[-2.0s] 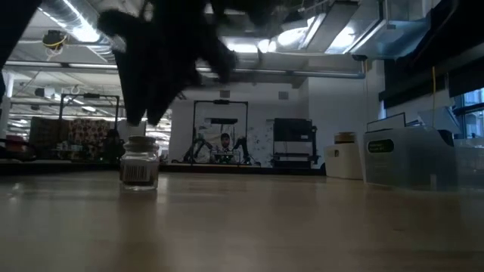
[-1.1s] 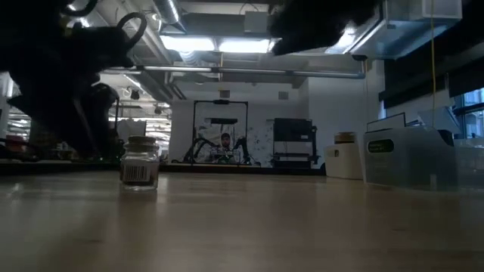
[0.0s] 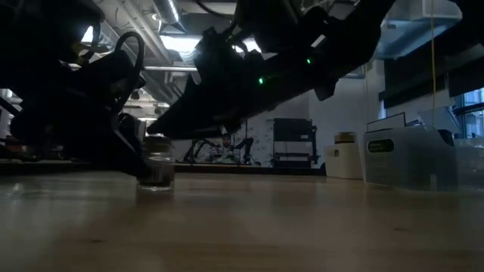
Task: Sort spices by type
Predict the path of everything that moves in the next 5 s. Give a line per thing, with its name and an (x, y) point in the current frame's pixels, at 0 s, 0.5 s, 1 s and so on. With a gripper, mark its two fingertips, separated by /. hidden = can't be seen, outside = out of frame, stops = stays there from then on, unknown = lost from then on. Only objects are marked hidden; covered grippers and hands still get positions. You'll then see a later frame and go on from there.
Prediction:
small glass jar with barcode: (157, 164) (157, 163) (174, 146) (203, 120) (290, 78) (466, 14) hidden hidden hidden hidden hidden
robot's left gripper: (156, 177)/(148, 180) (162, 171)/(153, 173) (162, 172)/(154, 174) (159, 162)/(148, 158) (158, 164)/(147, 160) (158, 164)/(148, 160) (160, 162)/(151, 158) (161, 162)/(155, 157) (161, 162)/(156, 156) (161, 162)/(156, 155) (205, 67)/(198, 51)
robot's right gripper: (150, 131)/(167, 137) (144, 153)/(162, 157) (145, 152)/(156, 154) (160, 125)/(170, 129) (259, 38)/(256, 57) outside/(438, 6) outside outside outside outside outside

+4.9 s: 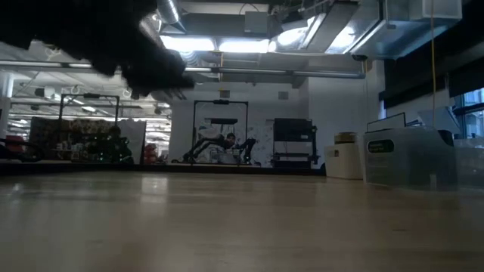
tall glass jar of brown spice: hidden hidden hidden hidden hidden hidden hidden hidden (125, 137) (144, 138) (145, 139)
robot's left gripper: (192, 89)/(184, 74) (235, 27)/(222, 7) outside outside outside outside outside outside (122, 105)/(97, 94) (163, 122)/(146, 116) (156, 92)/(135, 77)
robot's right gripper: outside (424, 37)/(414, 48) (375, 74)/(378, 74) (359, 81)/(365, 78) (360, 82)/(366, 79) (360, 81)/(365, 78) (360, 81)/(365, 78) (367, 84)/(368, 79) (348, 83)/(354, 76) (339, 113)/(347, 102) (337, 115)/(344, 103)

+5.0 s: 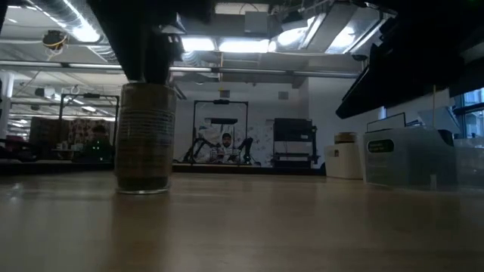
tall glass jar of brown spice: (145, 139) (145, 139) (145, 139) (148, 138) (158, 135) (160, 139) (160, 139) (160, 139) (160, 139) (165, 137) (223, 104)
robot's left gripper: (158, 98)/(137, 85) (130, 32)/(108, 14) (97, 110)/(72, 111) (117, 134)/(105, 139) (140, 125)/(135, 125) stops
robot's right gripper: (337, 116)/(344, 104) (306, 91)/(317, 88) (172, 41)/(192, 66) (146, 66)/(168, 84) (134, 88)/(160, 100) (114, 66)/(141, 82) (111, 61)/(147, 79) (128, 97)/(160, 106) (130, 120)/(164, 127) (138, 116)/(161, 117) (199, 89)/(215, 85)

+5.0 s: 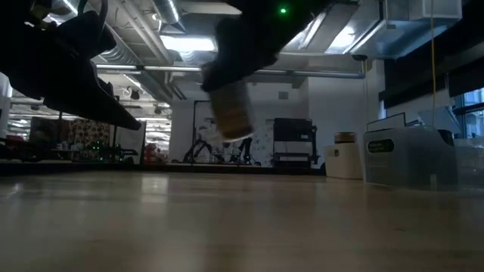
tall glass jar of brown spice: (228, 101) (320, 86) (368, 83) (370, 117) (368, 140) (369, 144) (374, 134) hidden hidden hidden hidden
robot's left gripper: (140, 127)/(136, 126) (140, 127)/(136, 126) (149, 127)/(148, 131) (159, 126)/(158, 140) (163, 127)/(164, 143) (163, 127)/(165, 143) (163, 128)/(165, 143) (163, 128)/(165, 143) (163, 128)/(165, 143) (173, 108)/(169, 120) (161, 44)/(140, 40)
robot's right gripper: (204, 89)/(219, 83) (297, 85)/(309, 72) (350, 79)/(365, 66) (349, 112)/(366, 103) (350, 131)/(369, 127) (350, 133)/(370, 129) (358, 127)/(378, 121) (368, 145)/(390, 141) (351, 131)/(376, 127) (320, 60)/(336, 67) (293, 39)/(302, 56)

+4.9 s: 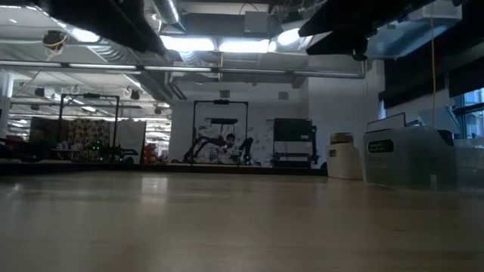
black pepper tin: hidden hidden hidden hidden hidden hidden hidden hidden (142, 129) (182, 149) (191, 153)
robot's left gripper: (167, 54)/(151, 52) (77, 28)/(27, 11) outside outside outside outside outside (44, 123)/(34, 117) (149, 126)/(147, 120) (195, 137)/(192, 131) (173, 101)/(166, 88)
robot's right gripper: (299, 37)/(307, 54) (273, 29)/(281, 55) (272, 17)/(277, 57) (278, 17)/(279, 60) (278, 18)/(279, 60) (279, 17)/(279, 60) (279, 18)/(279, 60) (277, 21)/(279, 60) (278, 25)/(279, 61) (277, 27)/(279, 60) (279, 23)/(277, 59)

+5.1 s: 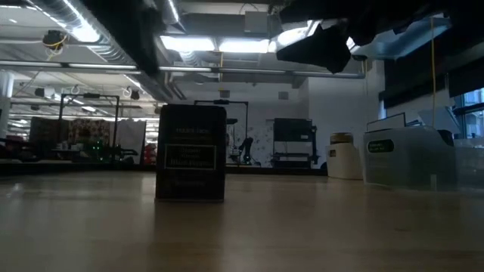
black pepper tin: (191, 153) (191, 153) (191, 153) (200, 145) (252, 107) (331, 78) (376, 100) (422, 123) (438, 142) (435, 157) (438, 157)
robot's left gripper: (159, 79)/(149, 66) (56, 110)/(26, 104) (46, 153)/(28, 154) (58, 146)/(42, 147) (79, 131)/(69, 131) (83, 130)/(73, 129) (85, 130)/(76, 129) (99, 131)/(94, 132) (106, 131)/(102, 131) (106, 131)/(102, 131) (116, 138)/(110, 139)
robot's right gripper: (278, 22)/(276, 58) (209, 13)/(218, 48) (172, 101)/(191, 115) (181, 136)/(188, 138) (234, 87)/(234, 90) (329, 51)/(325, 53) (399, 68)/(396, 72) (434, 109)/(430, 110) (426, 139)/(423, 139) (427, 144)/(422, 145) (423, 75)/(417, 84)

